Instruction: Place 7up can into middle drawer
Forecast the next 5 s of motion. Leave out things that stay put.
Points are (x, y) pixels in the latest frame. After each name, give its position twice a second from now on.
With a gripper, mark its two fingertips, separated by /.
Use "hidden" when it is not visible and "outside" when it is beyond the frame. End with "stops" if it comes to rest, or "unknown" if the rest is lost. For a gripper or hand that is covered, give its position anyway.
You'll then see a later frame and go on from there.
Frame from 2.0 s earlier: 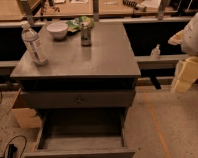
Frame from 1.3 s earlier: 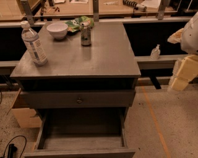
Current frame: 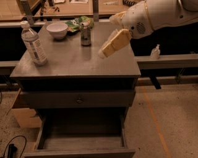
robot gripper with yellow fingers: (101, 56)/(110, 19) (97, 56)/(108, 22) (88, 58)/(105, 30) (85, 56)/(104, 31) (84, 54)/(105, 31) (85, 52)/(107, 30) (84, 47)/(107, 28) (81, 43)/(102, 26) (79, 37)/(97, 23) (80, 33)/(91, 24) (78, 34)/(88, 26)

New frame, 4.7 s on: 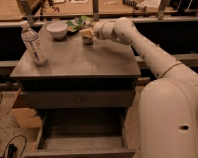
green and silver 7up can: (87, 32) (84, 35) (81, 37) (77, 41) (72, 45) (67, 55) (66, 74) (66, 89) (64, 94) (55, 108) (50, 117)
robot gripper with yellow fingers: (80, 32)/(90, 24) (77, 35)/(87, 26) (74, 38)/(84, 28) (68, 42)/(79, 31) (63, 45)/(75, 33) (57, 57)/(69, 42) (56, 77)/(67, 60) (56, 94)/(66, 76) (54, 100)/(64, 81) (46, 115)/(55, 95) (43, 126)/(50, 105)

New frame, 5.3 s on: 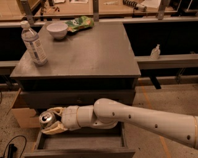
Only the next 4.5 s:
green and silver 7up can: (49, 121) (63, 125) (74, 127) (78, 128) (81, 128) (80, 128) (79, 127) (82, 131) (81, 129) (81, 128)
robot gripper with yellow fingers: (42, 131)/(48, 110) (58, 135)/(63, 115) (69, 138)/(73, 118) (74, 137)/(77, 120) (77, 137)/(80, 121) (76, 136)/(79, 120) (75, 135)/(79, 120) (78, 139)/(82, 117) (81, 134)/(84, 121) (84, 131)/(86, 123)

